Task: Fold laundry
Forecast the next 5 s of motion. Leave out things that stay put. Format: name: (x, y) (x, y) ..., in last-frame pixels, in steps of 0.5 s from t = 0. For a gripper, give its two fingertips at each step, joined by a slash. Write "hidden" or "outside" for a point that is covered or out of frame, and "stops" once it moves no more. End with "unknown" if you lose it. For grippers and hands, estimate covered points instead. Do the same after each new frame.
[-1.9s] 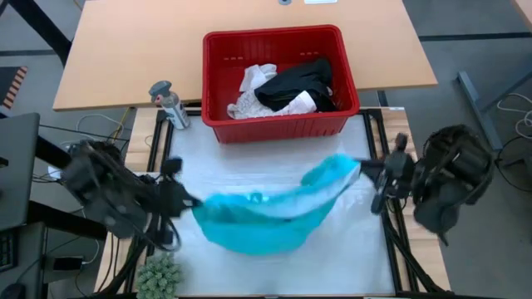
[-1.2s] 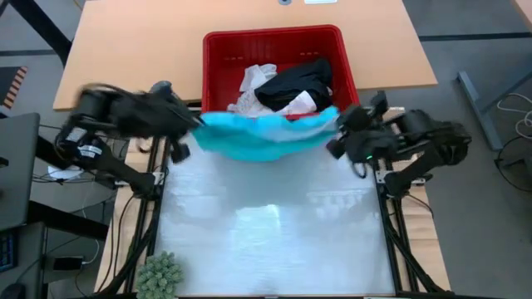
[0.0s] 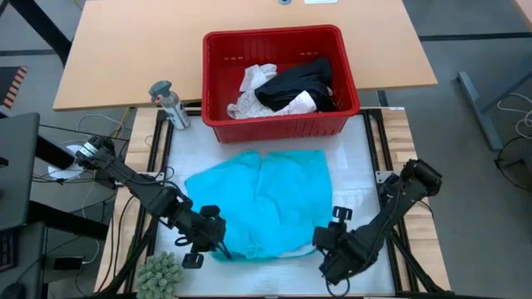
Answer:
turquoise shorts: (263, 204) (261, 209) (260, 211) (260, 211) (260, 210) (256, 205) (252, 204) (249, 200) (248, 198) stops
robot's left gripper: (217, 249)/(216, 251) (221, 258)/(220, 264) (227, 278)/(225, 284) (227, 282)/(226, 287) (229, 281)/(227, 287) (233, 270)/(232, 275) (225, 277)/(225, 277) (230, 271)/(230, 271) (216, 248)/(216, 248) (240, 274)/(243, 281) (237, 265)/(242, 271)
robot's right gripper: (327, 234)/(328, 228) (314, 260)/(313, 245) (310, 268)/(308, 254) (309, 264)/(307, 252) (314, 257)/(312, 246) (304, 240)/(304, 240) (294, 220)/(294, 220) (287, 194)/(287, 194) (287, 175)/(287, 174) stops

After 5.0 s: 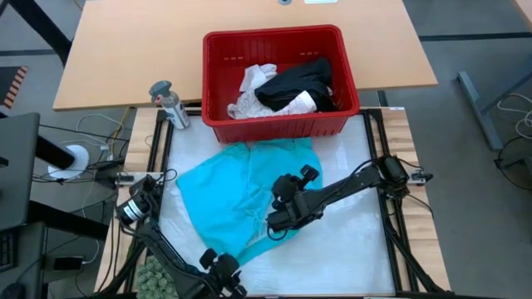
robot's left gripper: (236, 265)/(241, 271) (227, 260)/(232, 265) (231, 260)/(236, 264) (231, 257)/(236, 261) (231, 258)/(234, 260) (233, 260)/(233, 260) (237, 258)/(237, 258) (226, 260)/(226, 260) (226, 262)/(226, 262) (226, 282)/(226, 291) (234, 274)/(230, 289)
robot's right gripper: (289, 172)/(289, 172) (288, 170)/(288, 170) (288, 168)/(288, 168) (286, 168)/(287, 168) (286, 168)/(287, 167) (298, 168)/(298, 167) (302, 176)/(302, 176) (309, 197)/(309, 197) stops

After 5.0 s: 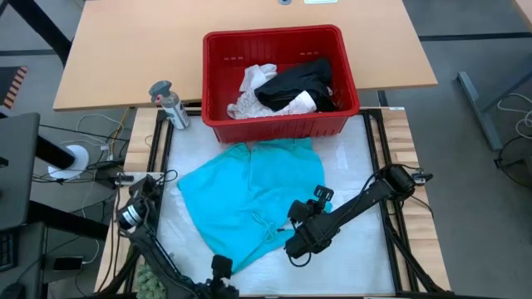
robot's left gripper: (234, 274)/(230, 289) (237, 273)/(233, 286) (236, 264)/(234, 276) (233, 256)/(233, 259) (218, 251)/(218, 251) stops
robot's right gripper: (310, 200)/(310, 200) (310, 200)/(310, 200) (310, 199)/(310, 199) (310, 199)/(310, 198) (313, 207)/(314, 204) (318, 227)/(319, 216) (305, 229)/(305, 228) (302, 230)/(302, 229) (300, 216)/(300, 216) (306, 209)/(307, 207) (304, 228)/(304, 220)

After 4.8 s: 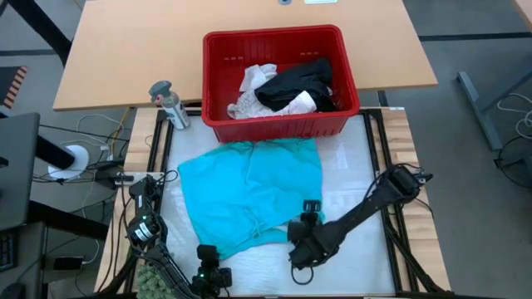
robot's left gripper: (217, 253)/(217, 253) (217, 253)/(217, 253) (217, 253)/(217, 253) (218, 253)/(218, 253) (218, 253)/(218, 253) (218, 253)/(218, 253) (218, 253)/(218, 253) (218, 253)/(218, 253) (218, 253)/(218, 253) (219, 253)/(219, 253) (228, 259)/(228, 259)
robot's right gripper: (302, 220)/(302, 213) (306, 230)/(306, 224) (292, 227)/(292, 227) (299, 214)/(299, 214) (299, 205)/(299, 204) (306, 226)/(306, 225) (329, 233)/(328, 225) (324, 226)/(323, 212) (319, 221)/(318, 209) (321, 216)/(321, 215) (328, 223)/(328, 222)

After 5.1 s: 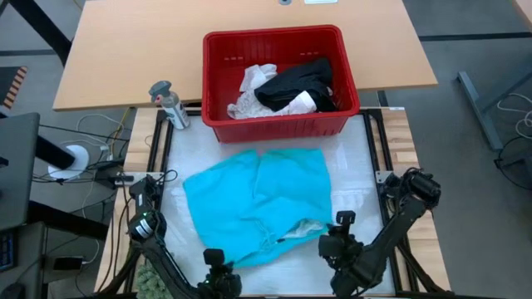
turquoise shorts: (258, 204) (278, 224) (282, 201) (277, 162) (288, 120) (287, 131) (282, 179) (279, 209) (283, 223) (286, 235) (286, 235)
robot's left gripper: (231, 261)/(231, 261) (245, 256)/(245, 256) (224, 204)/(224, 205) (230, 138)/(230, 138) (216, 82)/(216, 82) (226, 102)/(226, 102) (228, 200)/(228, 200) (218, 240)/(218, 240) (225, 259)/(225, 259) (227, 265)/(227, 265) (227, 266)/(227, 266)
robot's right gripper: (328, 224)/(328, 223) (336, 213)/(336, 212) (345, 162)/(346, 162) (343, 123)/(344, 123) (364, 89)/(364, 88) (358, 103)/(358, 102) (343, 180)/(343, 179) (348, 236)/(348, 235) (345, 281)/(346, 278) outside/(346, 291) (322, 287)/(321, 273)

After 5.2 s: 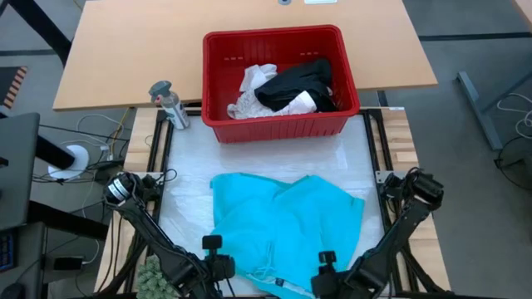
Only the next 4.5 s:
turquoise shorts: (286, 235) (285, 236) (284, 237) (284, 237) (283, 221) (282, 201) (282, 193) stops
robot's left gripper: (228, 265)/(228, 265) (231, 281)/(230, 286) (232, 267)/(232, 277) (237, 249)/(237, 249) (233, 234)/(233, 234) (237, 200)/(237, 200) (249, 231)/(248, 233) (246, 230)/(244, 240) (245, 227)/(243, 236) (236, 224)/(234, 233)
robot's right gripper: (317, 294)/(315, 281) (314, 289)/(312, 274) (319, 282)/(316, 268) (316, 261)/(316, 260) (311, 240)/(311, 240) (311, 196)/(311, 195) (306, 233)/(306, 229) (296, 237)/(294, 225) (291, 226)/(291, 215) (292, 222)/(292, 212)

